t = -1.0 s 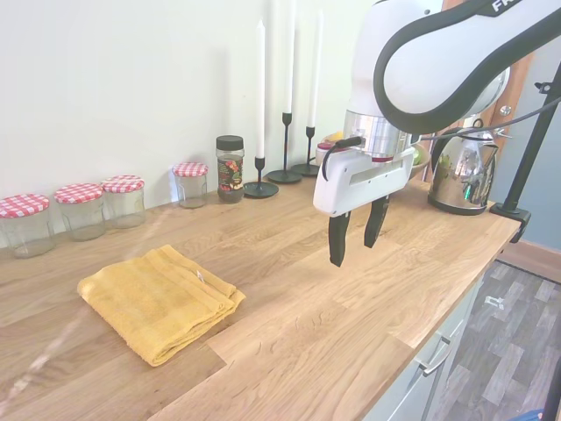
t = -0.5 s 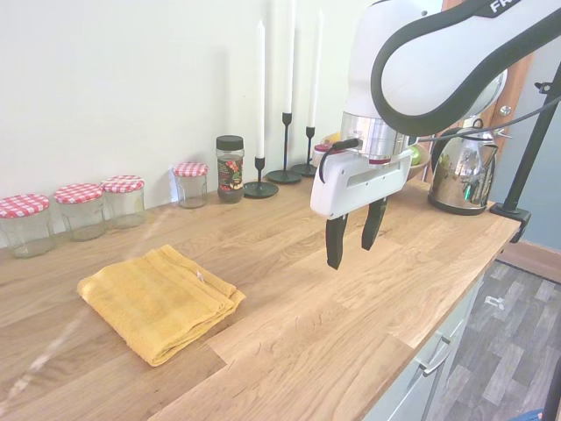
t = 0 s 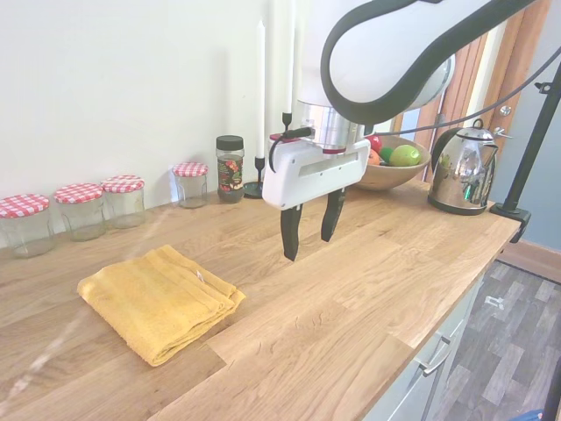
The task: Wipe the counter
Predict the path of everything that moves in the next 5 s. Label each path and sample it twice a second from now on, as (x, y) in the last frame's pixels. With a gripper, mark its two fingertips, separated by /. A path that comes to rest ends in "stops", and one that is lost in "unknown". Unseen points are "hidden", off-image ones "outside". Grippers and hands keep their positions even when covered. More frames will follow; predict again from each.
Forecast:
folded yellow towel: (160, 301) (160, 301) (160, 301) (160, 301) (160, 301) (160, 301) (160, 301) (160, 300) (165, 295) (186, 282) (238, 256)
robot gripper: (291, 261)/(325, 241) (253, 278)/(290, 253) (216, 296)/(254, 266) (178, 314)/(219, 278) (181, 324)/(221, 288) (181, 326)/(219, 291) (182, 326)/(211, 293) (184, 325)/(198, 300) (193, 315)/(200, 300) (212, 301)/(219, 286) (263, 273)/(270, 260)

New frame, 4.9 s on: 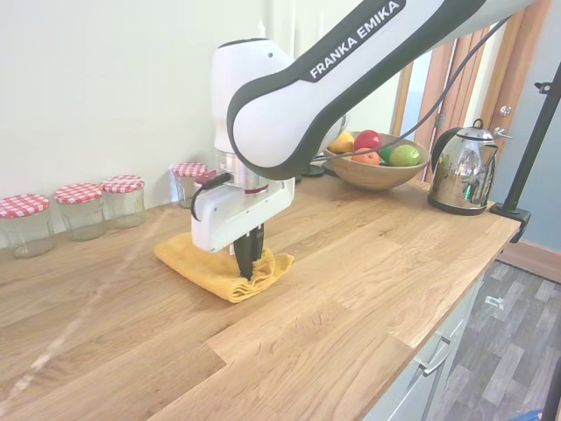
folded yellow towel: (224, 262) (298, 231) (330, 222) (357, 216) (360, 215) (327, 226) (277, 247) (229, 269) (192, 290) (179, 298) (179, 298)
robot gripper: (248, 280)/(255, 266) (321, 246)/(328, 235) (350, 236)/(358, 225) (377, 229)/(385, 220) (379, 229)/(386, 220) (346, 241)/(353, 230) (297, 264)/(304, 250) (249, 287)/(257, 273) (215, 308)/(221, 293) (204, 313)/(210, 297) (202, 310)/(212, 288)

